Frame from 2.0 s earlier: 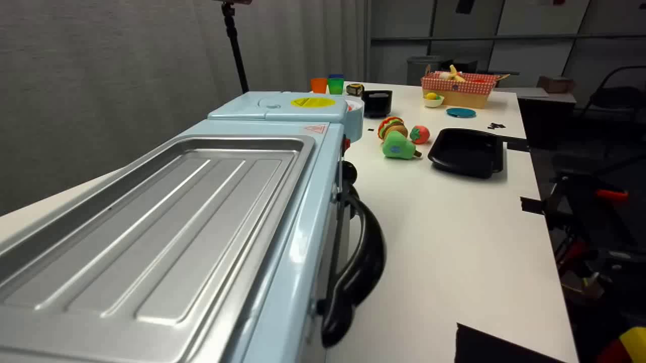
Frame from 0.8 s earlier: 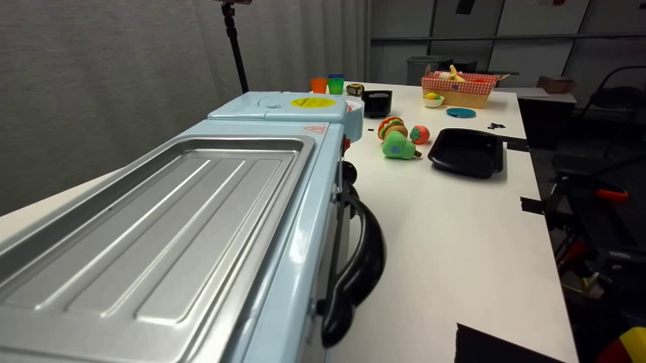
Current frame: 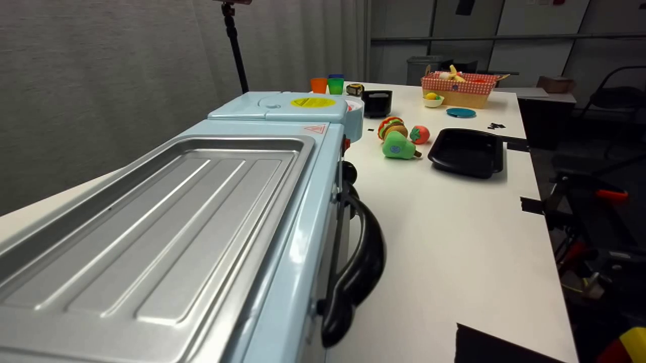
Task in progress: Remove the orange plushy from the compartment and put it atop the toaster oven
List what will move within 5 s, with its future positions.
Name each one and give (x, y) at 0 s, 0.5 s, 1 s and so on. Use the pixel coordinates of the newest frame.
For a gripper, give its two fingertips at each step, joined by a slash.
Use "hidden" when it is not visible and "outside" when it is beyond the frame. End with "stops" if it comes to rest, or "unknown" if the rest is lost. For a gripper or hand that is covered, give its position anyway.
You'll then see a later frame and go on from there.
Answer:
gripper: (463, 15)/outside (465, 33)/(461, 26) (455, 46)/(459, 49) (424, 53)/(436, 56) (409, 53)/(422, 56) (410, 54)/(423, 57) (400, 66)/(418, 69) (373, 75)/(397, 75) (355, 84)/(382, 83) (340, 100)/(367, 100) (335, 104)/(362, 104)

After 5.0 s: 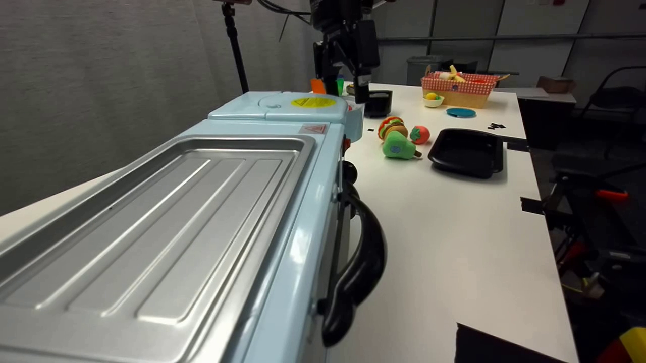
orange-red strawberry plushy: (345, 113) (345, 113) (345, 113) (345, 113) (342, 104) (337, 83) (329, 66) (319, 67) (296, 78) (265, 88) (249, 108)
gripper: (335, 104)/(362, 104) (335, 107)/(360, 105) (340, 114)/(351, 113) (343, 113)/(345, 113) (342, 99)/(344, 99) (333, 64)/(335, 64) (324, 41)/(326, 42) (317, 52)/(319, 53) (310, 63)/(312, 64) (266, 66)/(268, 67) (250, 87)/(253, 88)

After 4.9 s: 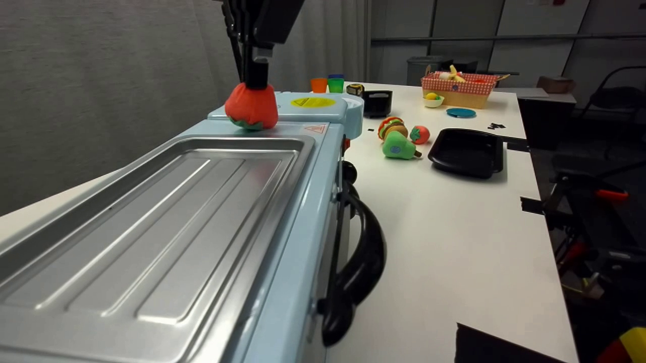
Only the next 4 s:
orange-red strawberry plushy: (251, 107) (235, 118) (228, 132) (230, 133) stops
gripper: (253, 85)/(255, 86) (238, 106)/(240, 107) (246, 119)/(249, 120) (248, 123)/(267, 126) (263, 103)/(324, 98) (290, 59)/(358, 43) (301, 36)/(365, 19) (308, 31)/(373, 13) (309, 32)/(374, 15)

